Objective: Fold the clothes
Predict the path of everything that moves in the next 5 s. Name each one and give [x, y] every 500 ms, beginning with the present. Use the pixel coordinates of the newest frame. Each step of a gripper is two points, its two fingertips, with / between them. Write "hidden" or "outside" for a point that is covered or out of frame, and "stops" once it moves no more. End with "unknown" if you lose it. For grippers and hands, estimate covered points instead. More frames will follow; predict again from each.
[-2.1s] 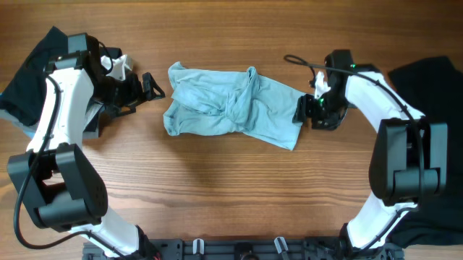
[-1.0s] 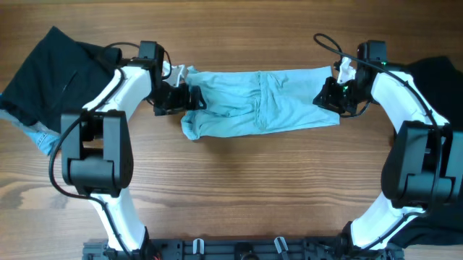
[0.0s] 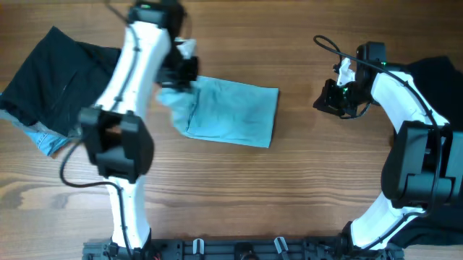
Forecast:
light blue shirt: [222, 110] [243, 115] [244, 114] [243, 113] [244, 112] [244, 112] [261, 111] [283, 110] stops
robot's left gripper: [189, 92]/[189, 92] [234, 110]/[267, 116] [175, 96]/[209, 90] [176, 96]/[211, 91] [176, 95]/[211, 90] [189, 91]/[198, 90] [185, 89]/[209, 86] [237, 111]/[259, 115] [245, 119]/[247, 120] stops
robot's right gripper: [315, 105]/[318, 107] [312, 105]/[320, 109] [256, 103]/[273, 98] [261, 104]/[278, 98] [262, 92]/[264, 92] [242, 90]/[246, 88] [296, 92]/[308, 93] [319, 89]/[334, 94] [294, 96]/[298, 97] [295, 100]/[310, 103] [329, 98]/[335, 100]

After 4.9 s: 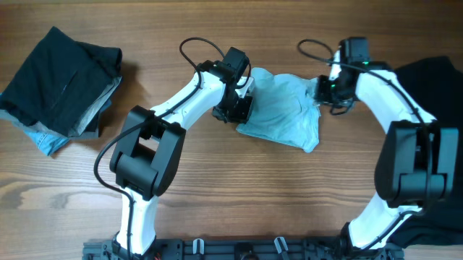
light blue shirt: [281, 109] [279, 109] [276, 108] [267, 105] [250, 97] [105, 63] [78, 66] stops
robot's left gripper: [244, 121]/[245, 121] [241, 101]/[243, 101] [231, 92]/[261, 97] [242, 104]/[259, 102] [229, 86]/[230, 86] [67, 48]/[68, 47] [10, 91]/[22, 63] [48, 67]/[57, 60] [39, 97]/[94, 90] [33, 139]/[96, 132] [36, 124]/[95, 117]
robot's right gripper: [318, 98]/[322, 100] [310, 109]/[310, 109] [298, 111]/[314, 116] [302, 112]/[318, 118] [300, 112]/[315, 117] [299, 115]/[312, 121] [299, 114]/[312, 122] [299, 117]/[312, 123] [331, 69]/[371, 62] [337, 118]/[371, 119] [343, 116]/[363, 133]

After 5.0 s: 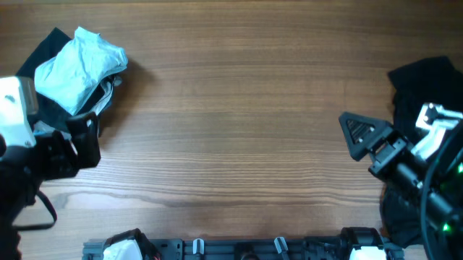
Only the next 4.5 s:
robot's left gripper: [36, 124]/[95, 117] [37, 122]/[95, 115] [37, 122]/[95, 115] [37, 122]/[95, 115] [32, 103]/[95, 101] [122, 126]/[165, 140] [141, 137]/[177, 149] [137, 128]/[176, 144] [145, 136]/[180, 149] [145, 136]/[180, 149]
robot's right gripper: [343, 116]/[363, 133] [372, 111]/[405, 125] [349, 125]/[380, 130] [342, 129]/[372, 136] stops

